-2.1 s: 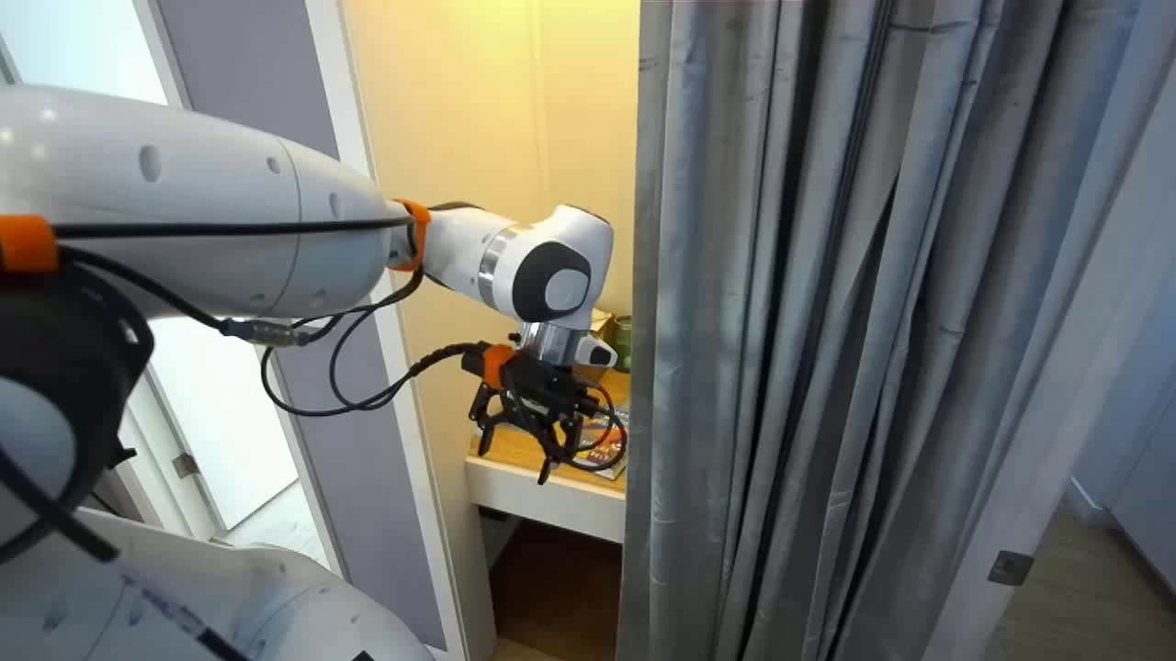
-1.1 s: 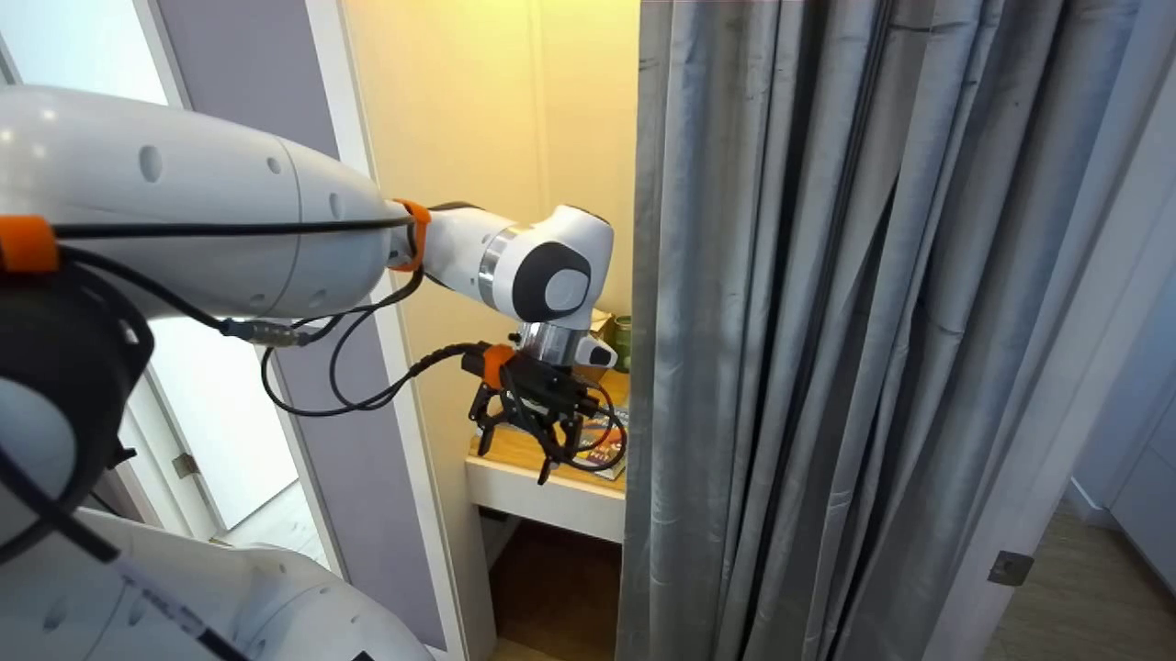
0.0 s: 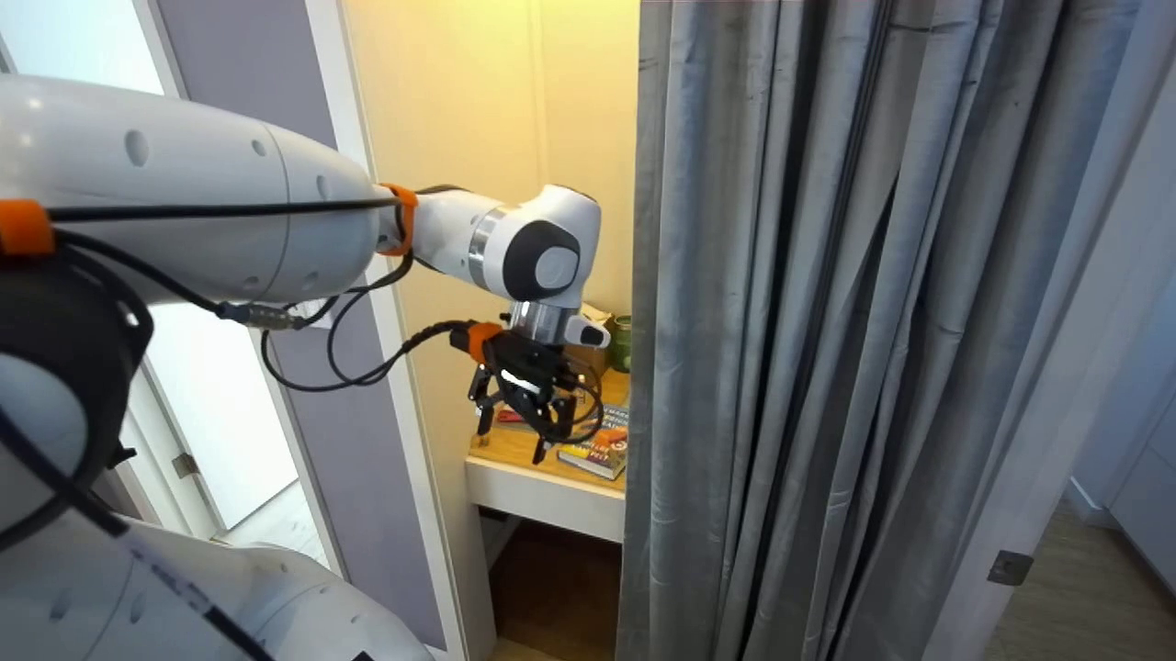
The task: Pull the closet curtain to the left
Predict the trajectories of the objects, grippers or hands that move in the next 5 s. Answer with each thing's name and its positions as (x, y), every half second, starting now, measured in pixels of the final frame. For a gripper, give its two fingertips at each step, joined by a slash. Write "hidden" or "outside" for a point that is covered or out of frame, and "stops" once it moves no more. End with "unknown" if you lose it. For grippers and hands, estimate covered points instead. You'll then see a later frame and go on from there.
gripper: (537, 463)/(487, 437) (475, 362)/(445, 341) (472, 314)/(455, 291) (482, 304)/(470, 281) (507, 269)/(510, 249) (550, 240)/(565, 222) (579, 210)/(600, 193) (584, 203)/(607, 184) (629, 165)/(655, 145) (631, 159)/(649, 148) (630, 157)/(644, 148)

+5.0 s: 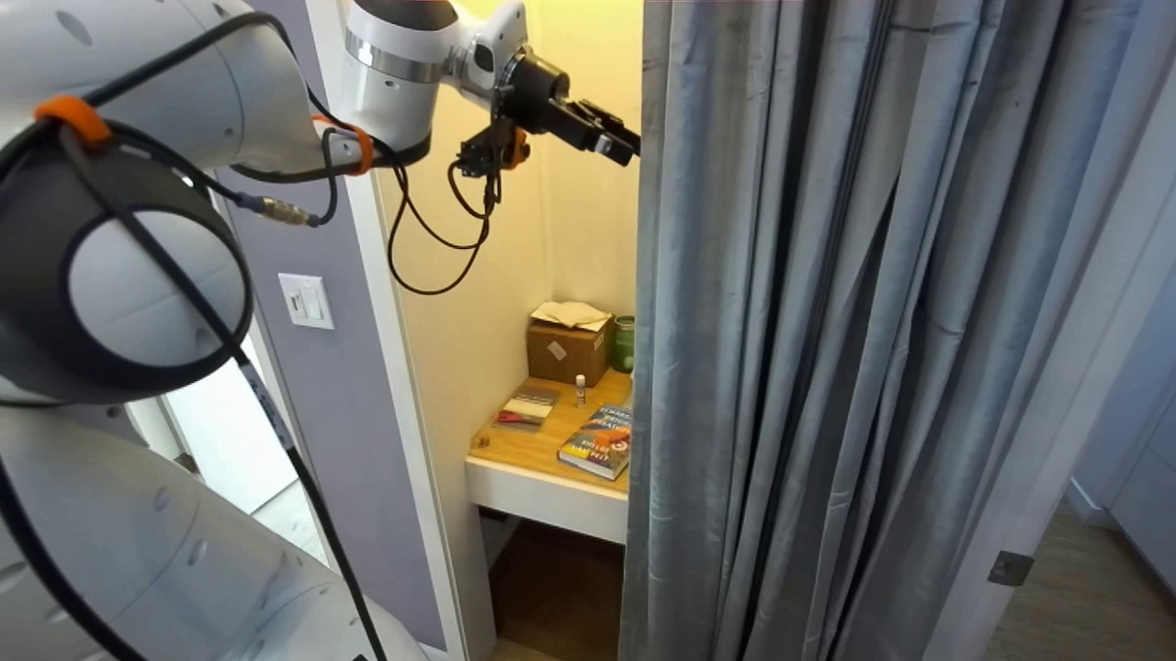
grey curtain: (840, 316) (838, 316) (838, 316) (838, 316) (838, 316) (838, 316) (838, 316) (837, 316) (833, 316) (822, 316) (801, 316)
gripper: (630, 157)/(644, 148) (648, 120)/(662, 110) (657, 80)/(671, 70) (673, 67)/(683, 61) (689, 68)/(692, 65) (693, 67)/(693, 67) (693, 67)/(694, 67) (693, 68)/(693, 68) (682, 70)/(682, 70) (654, 72)/(655, 72) (602, 69)/(602, 69)

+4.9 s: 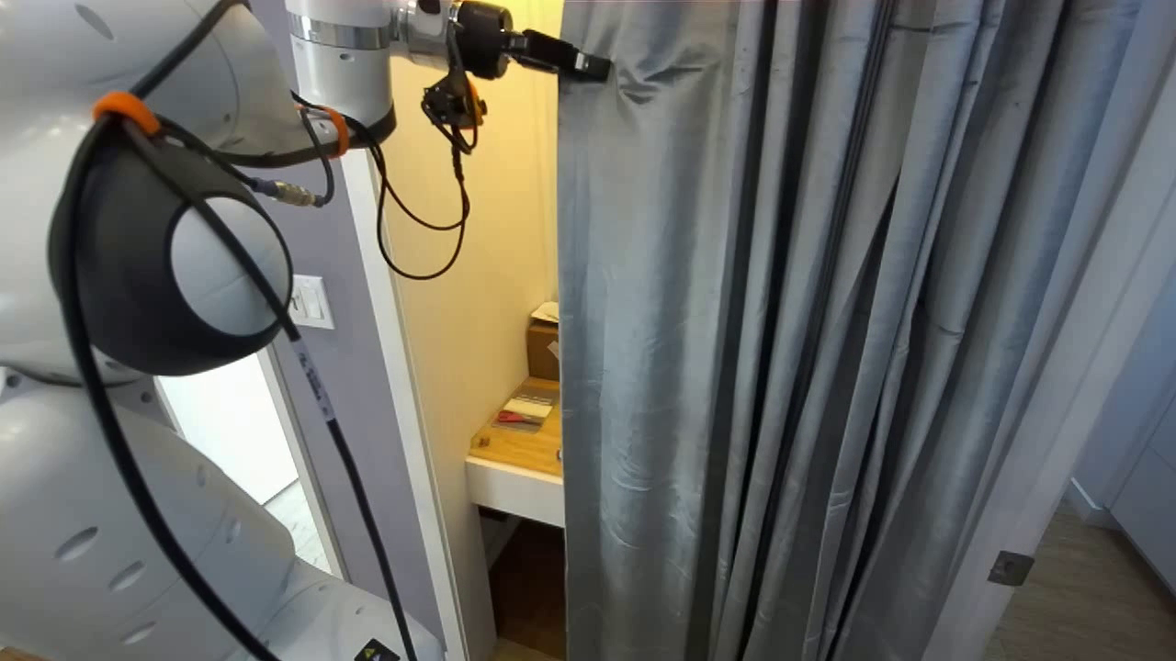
grey curtain: (803, 316) (791, 316) (779, 314) (758, 312) (733, 312) (719, 312) (720, 312) (701, 310) (690, 309) stops
gripper: (607, 69)/(607, 70) (581, 65)/(580, 65) (549, 59)/(549, 59) (493, 57)/(493, 58) (429, 54)/(428, 55) (394, 55)/(394, 56) (394, 56)/(394, 57) (331, 45)/(331, 45) (280, 38)/(280, 39) (287, 40)/(286, 41) (258, 49)/(258, 50)

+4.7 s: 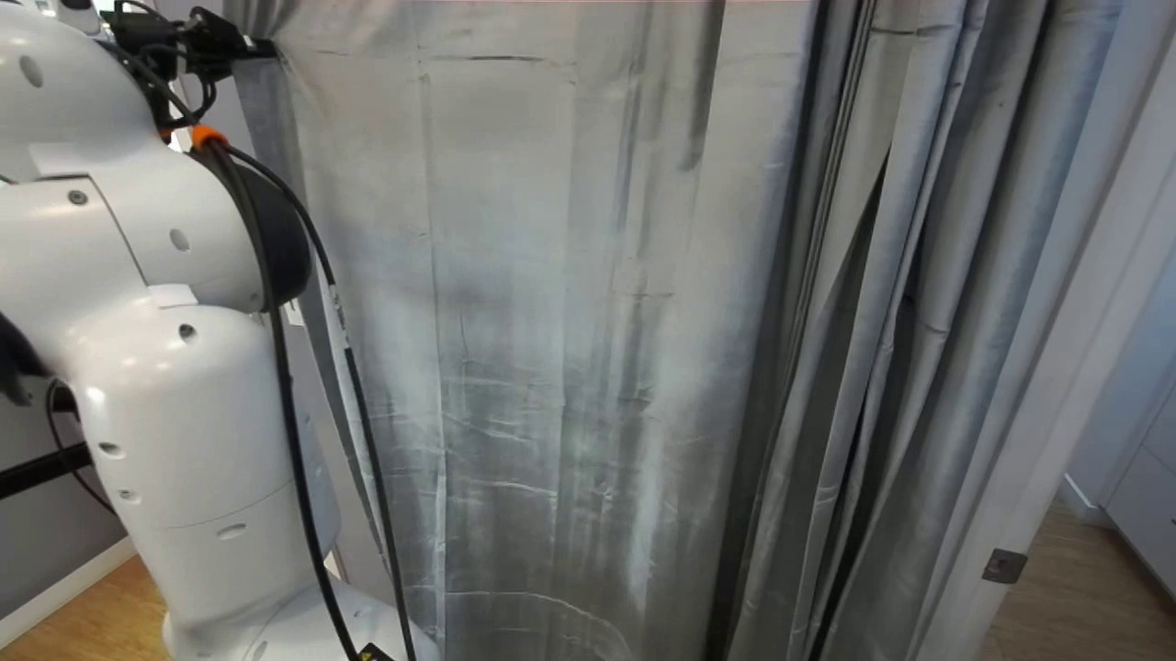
gripper: (272, 48)/(272, 49) (249, 49)/(249, 50) (236, 52)/(235, 53) (229, 54)/(229, 55) (251, 62)/(251, 63) (253, 63)/(253, 64) (277, 80)/(277, 81) (282, 83)/(282, 84) (286, 84)/(286, 84) (311, 88)/(312, 89) (325, 100)/(331, 100)

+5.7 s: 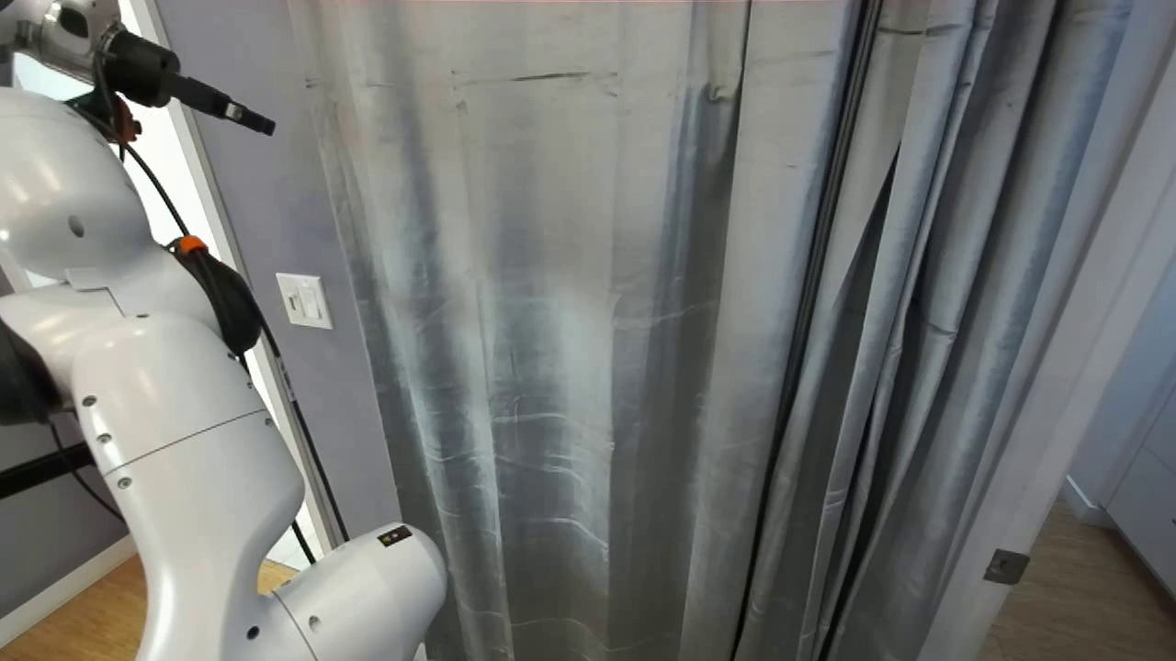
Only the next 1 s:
gripper: (263, 124)/(273, 127) (248, 139)/(249, 144) (231, 131)/(225, 145)

